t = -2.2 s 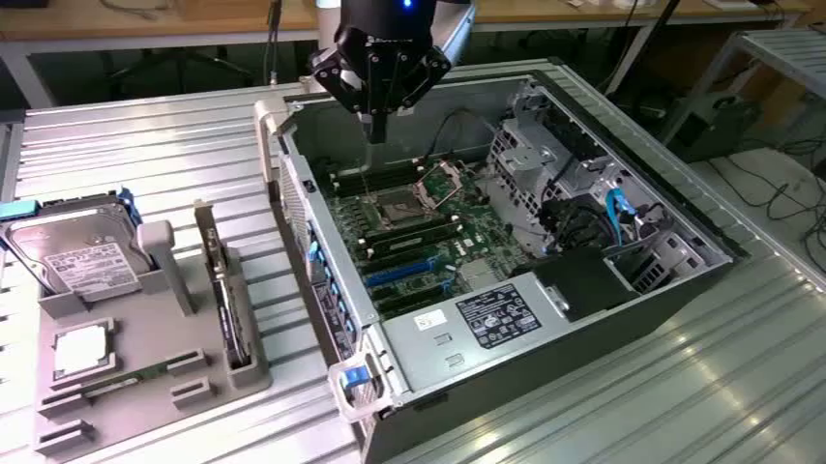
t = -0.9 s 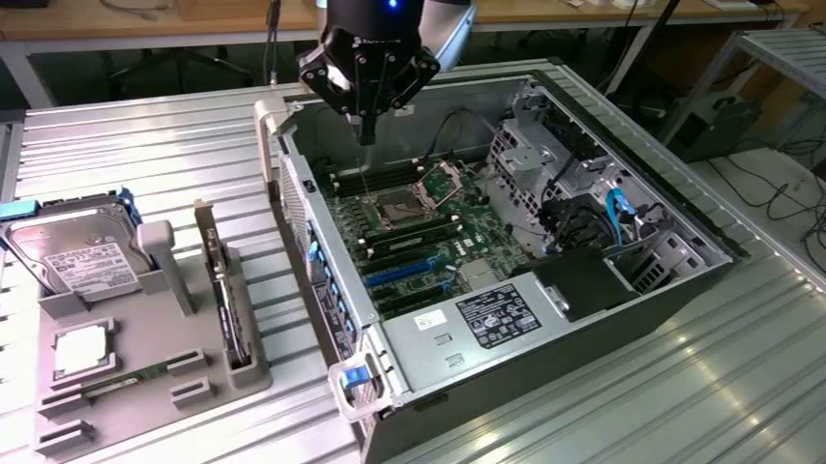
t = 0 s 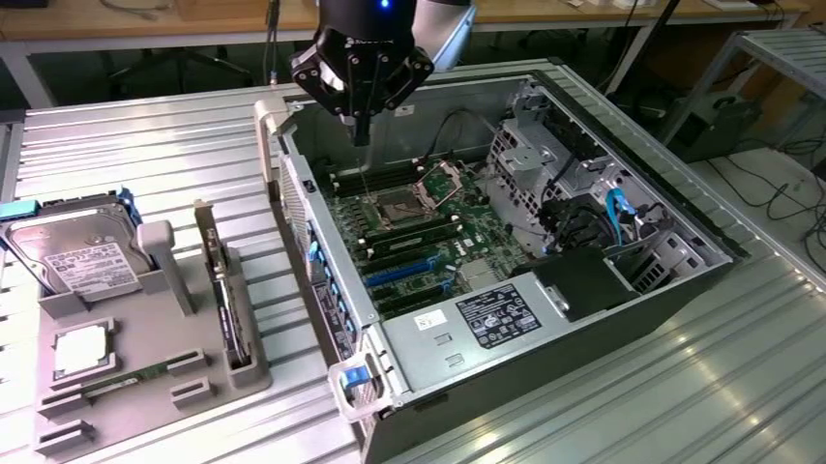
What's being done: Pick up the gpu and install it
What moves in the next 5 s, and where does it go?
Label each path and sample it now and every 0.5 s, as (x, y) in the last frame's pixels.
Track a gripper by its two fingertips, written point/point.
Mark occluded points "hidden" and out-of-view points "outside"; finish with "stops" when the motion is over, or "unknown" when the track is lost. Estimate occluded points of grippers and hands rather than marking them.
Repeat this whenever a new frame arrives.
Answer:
gripper: (360, 141)/(359, 142) (357, 142)/(356, 142) (354, 143)/(353, 143) (351, 143)/(350, 143) (347, 144)/(347, 144) (344, 144)/(344, 144) (340, 145)/(340, 145) (337, 145)/(336, 145) (334, 146)/(333, 146) (331, 146)/(331, 146) (326, 147)/(325, 147)

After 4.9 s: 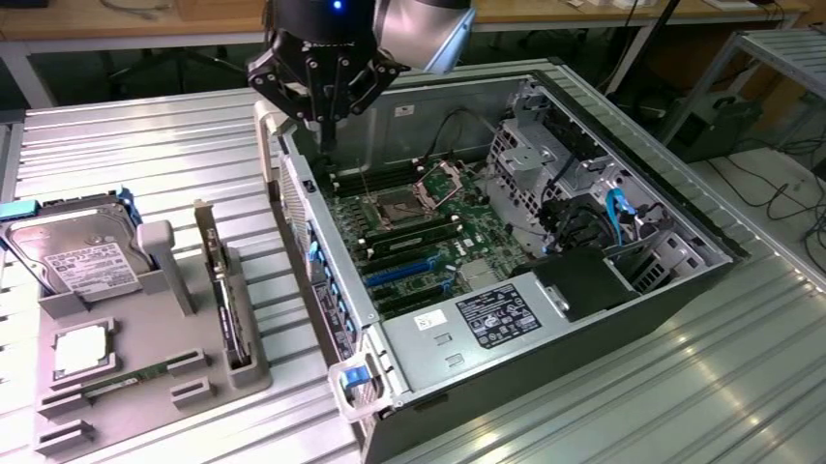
gripper: (327, 147)/(326, 147) (320, 148)/(319, 148) (313, 149)/(313, 149) (308, 150)/(308, 150) (304, 151)/(304, 151) (300, 152)/(299, 152) (296, 152)/(296, 152) (292, 153)/(291, 153) (288, 154)/(287, 154) (283, 154)/(283, 154) (276, 156)/(275, 156)

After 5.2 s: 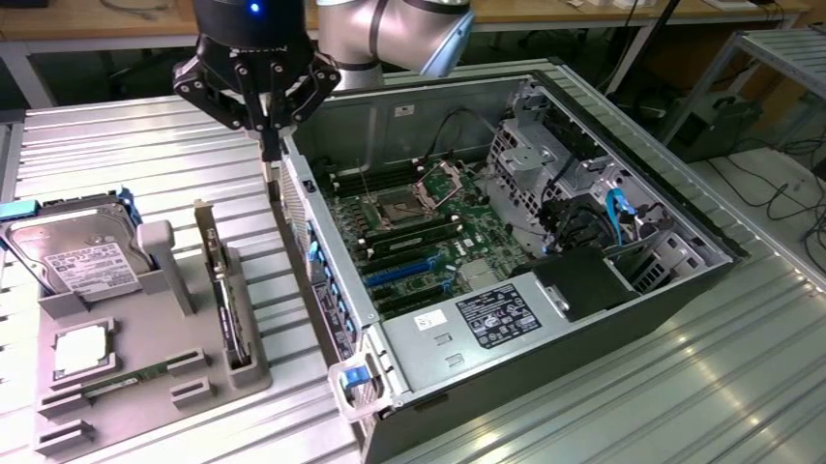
gripper: (272, 156)/(272, 156) (261, 159)/(261, 159) (253, 165)/(252, 165) (251, 169)/(250, 169) (249, 171)/(248, 171) (247, 172)/(246, 172) (244, 176)/(244, 176) (232, 182)/(231, 182) (219, 187)/(218, 188) (186, 200)/(185, 200) (195, 198)/(172, 202)

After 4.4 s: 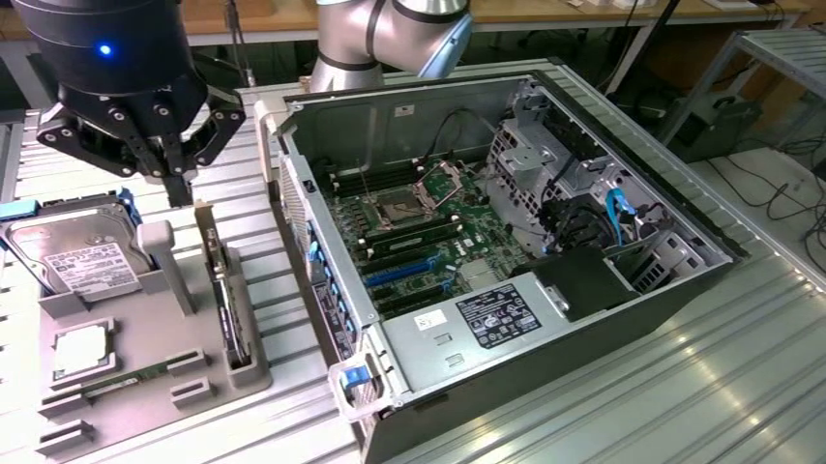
gripper: (195, 196)/(194, 196) (190, 199)/(177, 202) (206, 196)/(159, 204) (217, 191)/(145, 204) (219, 195)/(147, 209) (219, 198)/(148, 212) (220, 200)/(149, 214) (220, 202)/(150, 216) (221, 204)/(151, 218) stops

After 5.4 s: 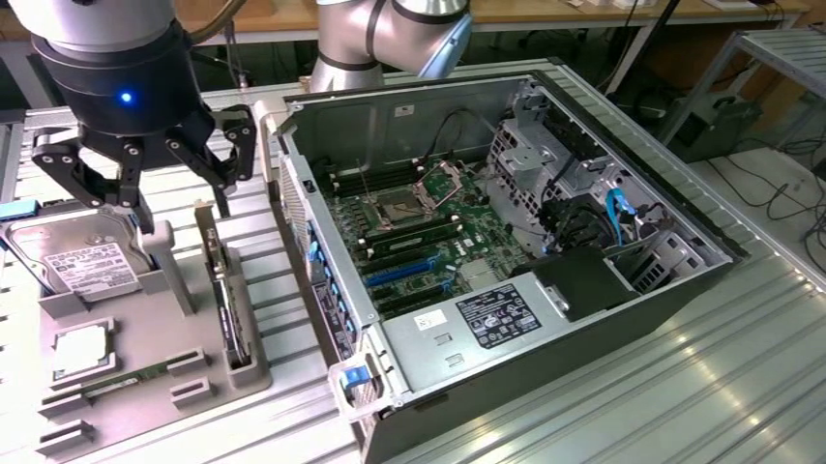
gripper: (222, 213)/(154, 227) (224, 219)/(156, 233) (225, 225)/(158, 239) (226, 229)/(159, 244) (227, 235)/(161, 249) (228, 240)/(163, 255) (229, 244)/(164, 259) (230, 249)/(166, 264) (230, 253)/(167, 268) (231, 258)/(168, 273) (231, 262)/(169, 277)

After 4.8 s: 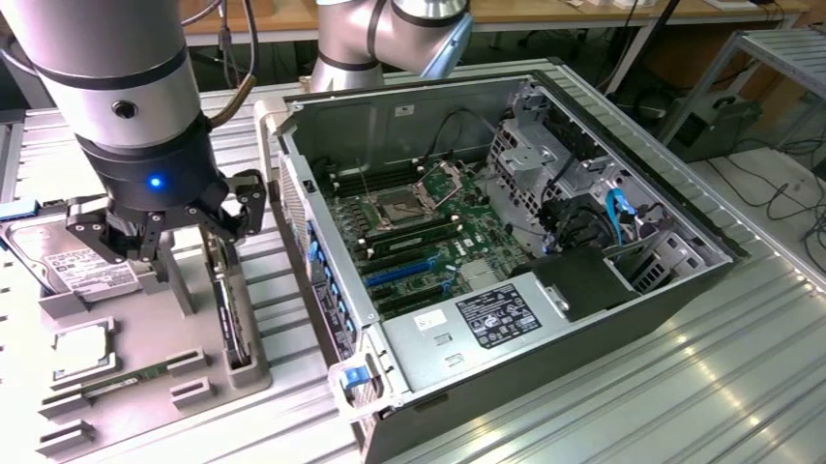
gripper: (231, 261)/(169, 275) (231, 265)/(169, 279) (232, 270)/(171, 284) (234, 274)/(174, 288) (237, 278)/(178, 293) (239, 282)/(181, 296) (240, 285)/(183, 300) (241, 289)/(185, 303) (243, 292)/(187, 306) stops

